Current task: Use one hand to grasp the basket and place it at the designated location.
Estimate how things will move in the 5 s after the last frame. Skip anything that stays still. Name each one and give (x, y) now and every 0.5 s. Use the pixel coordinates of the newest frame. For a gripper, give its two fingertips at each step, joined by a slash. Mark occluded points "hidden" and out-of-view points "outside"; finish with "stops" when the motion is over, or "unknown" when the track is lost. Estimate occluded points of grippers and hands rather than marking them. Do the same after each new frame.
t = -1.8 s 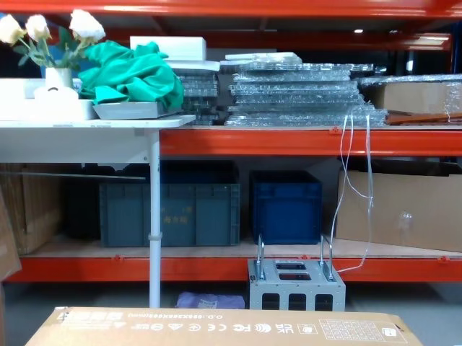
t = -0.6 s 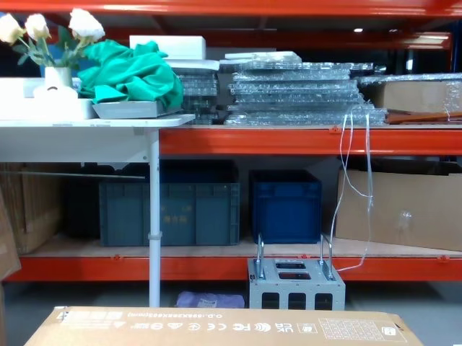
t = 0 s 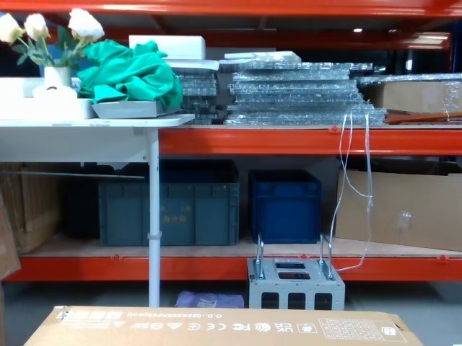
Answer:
clear plastic basket with brown handle: hidden (449, 210) (418, 221) (388, 238) (363, 247) (332, 260) (308, 277) (301, 302) (298, 316) (295, 323) (295, 324)
black robot gripper: outside outside outside (445, 174)/(448, 177) (419, 185)/(421, 188) (371, 210)/(376, 217) (333, 254)/(340, 264) (325, 308)/(333, 322) (323, 339)/(331, 343) (323, 345)/(331, 345) (322, 345)/(331, 345)

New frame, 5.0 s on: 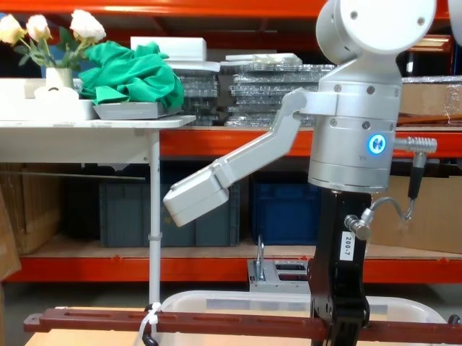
black robot gripper: (322, 345)/(331, 345) (318, 345)/(341, 345) (316, 343)/(346, 345) (320, 329)/(353, 345) (328, 319)/(365, 345) (323, 298)/(350, 345) (315, 225)/(346, 266) (317, 176)/(346, 212) (322, 168)/(349, 204) (324, 200)/(351, 238) (330, 249)/(359, 293)

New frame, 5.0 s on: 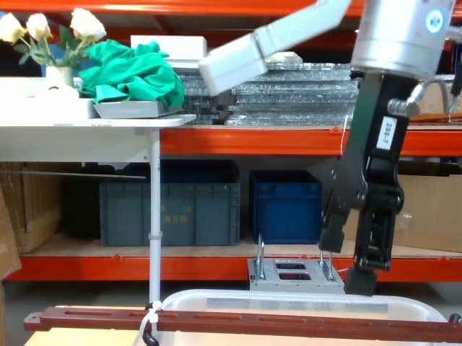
clear plastic basket with brown handle: (295, 324) (295, 324) (295, 324) (295, 324) (295, 324) (295, 324) (295, 324) (295, 324) (295, 323) (295, 322) (299, 309)
black robot gripper: (330, 249)/(359, 293) (336, 289)/(374, 329) (327, 296)/(366, 336) (301, 309)/(343, 343) (288, 323)/(336, 345) (294, 318)/(335, 345) (300, 319)/(336, 345) (301, 331)/(340, 345) (305, 340)/(339, 345) (312, 345)/(331, 345) (321, 320)/(335, 326)

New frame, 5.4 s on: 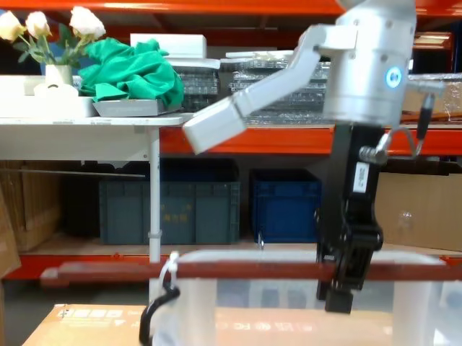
clear plastic basket with brown handle: (303, 299) (338, 262) (380, 244) (417, 231) (450, 207) hidden hidden hidden hidden hidden hidden
black robot gripper: (328, 299)/(338, 311) (370, 213)/(374, 220) (438, 207)/(440, 213) outside outside outside outside outside outside outside outside

